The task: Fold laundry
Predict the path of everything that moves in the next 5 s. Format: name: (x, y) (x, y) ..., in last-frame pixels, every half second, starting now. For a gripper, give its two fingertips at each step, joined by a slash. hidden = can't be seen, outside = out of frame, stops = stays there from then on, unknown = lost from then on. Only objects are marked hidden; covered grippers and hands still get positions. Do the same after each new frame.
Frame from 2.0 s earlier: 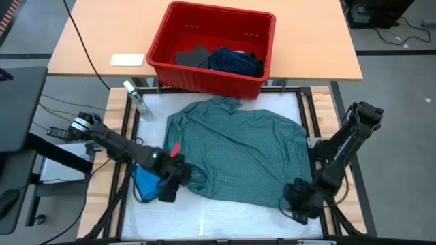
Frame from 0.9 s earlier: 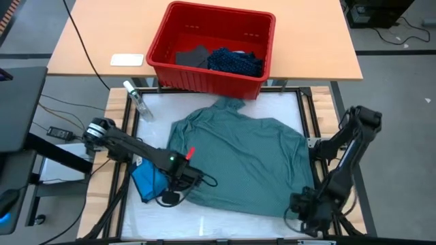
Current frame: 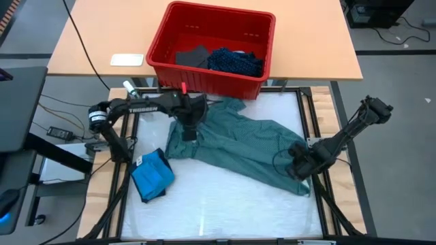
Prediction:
green patterned shirt: (238, 145) (238, 144) (238, 145) (235, 160) (234, 157) (231, 166) (235, 171) (240, 177) (246, 180) (252, 182) (258, 183)
robot's left gripper: (193, 124)/(193, 126) (193, 131)/(193, 138) (194, 152)/(195, 155) (186, 146)/(186, 149) (187, 123)/(187, 127) (183, 115)/(184, 118) (218, 143)/(219, 147) (237, 205)/(238, 209) (221, 208)/(223, 211) (213, 174)/(215, 177) (209, 139)/(212, 142)
robot's right gripper: (297, 163)/(299, 162) (282, 175)/(286, 171) (287, 181)/(287, 181) (277, 219)/(278, 219) (282, 190)/(283, 189) (274, 218)/(274, 218) (267, 182)/(267, 182) (276, 198)/(276, 198) (265, 197)/(265, 197) (254, 141)/(254, 141) (269, 141)/(269, 141)

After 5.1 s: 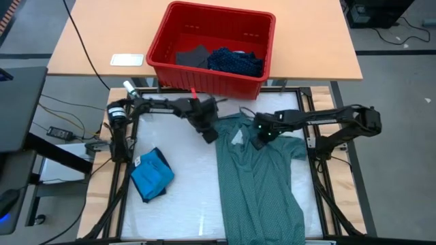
robot's left gripper: (210, 136)/(212, 138) (226, 118)/(227, 122) (229, 117)/(230, 122) (224, 112)/(225, 117) (223, 106)/(224, 111) (226, 103)/(227, 108) (231, 115)/(231, 120) (235, 125)/(234, 131) (238, 125)/(238, 128) (231, 125)/(231, 125) (220, 128)/(220, 128)
robot's right gripper: (260, 139)/(261, 139) (244, 146)/(247, 143) (238, 154)/(242, 149) (237, 154)/(241, 151) (237, 154)/(241, 150) (239, 152)/(240, 151) (245, 162)/(245, 162) (245, 162)/(245, 162) (245, 162)/(245, 162) (242, 165)/(242, 165) (234, 167)/(234, 166)

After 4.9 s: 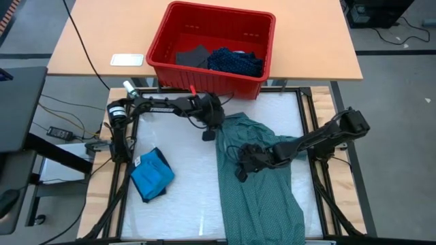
robot's left gripper: (222, 128)/(222, 128) (217, 126)/(217, 127) (220, 120)/(220, 124) (228, 137)/(227, 140) (220, 140)/(220, 142) (232, 141)/(231, 141) (225, 145)/(225, 146) (222, 142)/(222, 143) (221, 138)/(221, 138) (224, 133)/(225, 138) (226, 132)/(227, 137)
robot's right gripper: (236, 164)/(236, 164) (232, 172)/(236, 169) (238, 176)/(244, 172) (240, 167)/(246, 165) (249, 180)/(253, 177) (242, 160)/(246, 158) (234, 160)/(238, 157) (231, 174)/(233, 170) (231, 147)/(233, 143) (238, 137)/(239, 131) (240, 133)/(241, 129)

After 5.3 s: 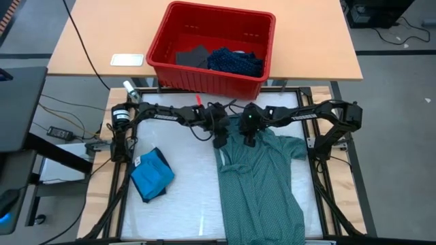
green patterned shirt: (259, 184) (259, 184) (259, 184) (254, 180) (242, 170) (241, 168) (240, 168) (238, 172) (235, 173) (240, 175) (248, 179)
robot's left gripper: (227, 132)/(229, 137) (225, 128)/(226, 131) (229, 124)/(230, 128) (213, 122)/(215, 125) (197, 107)/(199, 109) (211, 124)/(212, 127) (240, 192)/(242, 195) (207, 201)/(208, 203) (210, 188)/(211, 189) (222, 179)/(223, 180) (214, 174)/(214, 175)
robot's right gripper: (239, 134)/(240, 131) (246, 130)/(246, 130) (249, 127)/(251, 124) (253, 157)/(257, 154) (238, 163)/(242, 160) (259, 164)/(262, 160) (274, 199)/(276, 195) (273, 234)/(274, 231) (265, 172)/(266, 168) (260, 137)/(261, 137) (281, 166)/(281, 166)

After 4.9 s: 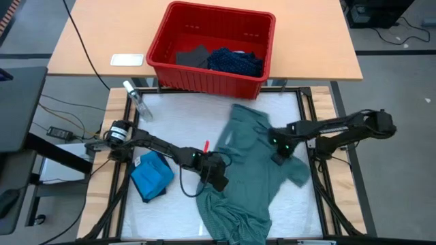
green patterned shirt: (246, 177) (251, 182) (251, 182) (246, 170) (243, 162) (245, 167) (247, 171) (247, 171) (246, 169) (244, 164) (241, 158)
robot's left gripper: (216, 177)/(217, 177) (219, 169)/(219, 170) (208, 195)/(208, 195) (198, 159)/(198, 159) (193, 157)/(193, 157) (183, 160)/(183, 160) (178, 133)/(178, 133) (185, 155)/(185, 155) (167, 160)/(167, 160) (161, 141)/(161, 141) (184, 154)/(185, 155)
robot's right gripper: (280, 157)/(280, 157) (267, 149)/(267, 149) (262, 142)/(262, 141) (275, 133)/(276, 133) (271, 149)/(271, 149) (273, 169)/(273, 168) (287, 182)/(287, 182) (273, 174)/(273, 174) (270, 141)/(270, 141) (277, 128)/(277, 128) (272, 151)/(272, 147)

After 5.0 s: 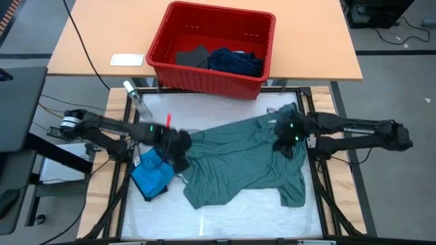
green patterned shirt: (241, 158) (240, 158) (240, 158) (245, 167) (246, 168) (243, 164) (242, 162) (241, 161) (240, 159) (231, 165) (221, 171)
robot's left gripper: (184, 154)/(185, 155) (200, 186)/(199, 198) (201, 201)/(199, 210) (198, 203)/(198, 206) (190, 201)/(190, 201) (180, 173)/(180, 173) (176, 157)/(176, 158) (175, 150)/(178, 155) (190, 157)/(193, 162) (186, 200)/(190, 204) (198, 215)/(202, 218)
robot's right gripper: (272, 151)/(272, 147) (284, 184)/(283, 176) (296, 198)/(296, 191) (297, 202)/(297, 201) (306, 198)/(306, 198) (290, 160)/(290, 160) (284, 142)/(285, 142) (276, 150)/(280, 147) (278, 154)/(281, 152) (253, 138)/(254, 136) (243, 139)/(244, 137)

